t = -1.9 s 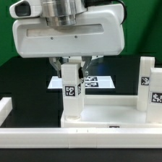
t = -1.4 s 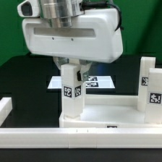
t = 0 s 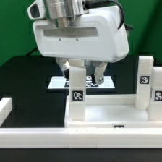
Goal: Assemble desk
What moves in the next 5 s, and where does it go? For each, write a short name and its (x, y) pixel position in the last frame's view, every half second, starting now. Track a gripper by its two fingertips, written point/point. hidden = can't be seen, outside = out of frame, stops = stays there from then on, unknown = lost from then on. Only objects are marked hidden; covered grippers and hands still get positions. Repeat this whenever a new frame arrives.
white desk leg: (77, 93) (77, 93) (78, 93) (78, 95) (78, 96) (78, 96) (78, 96) (77, 96) stops
white desk top with attached legs: (114, 111) (114, 111) (114, 111) (114, 112) (115, 114) stops
gripper: (71, 78)/(95, 82) (60, 77)/(94, 76) (68, 77)/(82, 78) (72, 77)/(76, 80) (73, 76)/(76, 82) (73, 77)/(98, 79) (63, 84)/(97, 81) (69, 83)/(84, 83) (80, 81)/(89, 84) (87, 84)/(85, 88) (74, 83)/(92, 88)

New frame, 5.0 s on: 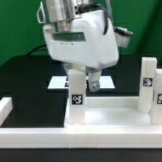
white desk leg: (77, 97) (77, 97) (77, 97) (78, 97) (78, 97) (77, 97) (76, 97) (74, 97) (73, 96) (72, 94) (71, 93)
white desk top with attached legs: (115, 114) (115, 114) (115, 114) (115, 114) (115, 113) (115, 114) (114, 113) (114, 112) (113, 112) (112, 111) (111, 111)
gripper: (74, 83)/(92, 88) (64, 84)/(94, 85) (66, 84)/(89, 83) (71, 82)/(83, 84) (78, 81)/(79, 85) (73, 83)/(85, 88) (63, 84)/(91, 86) (60, 85)/(92, 84) (65, 84)/(81, 84) (61, 82)/(76, 84) (57, 73)/(86, 75)

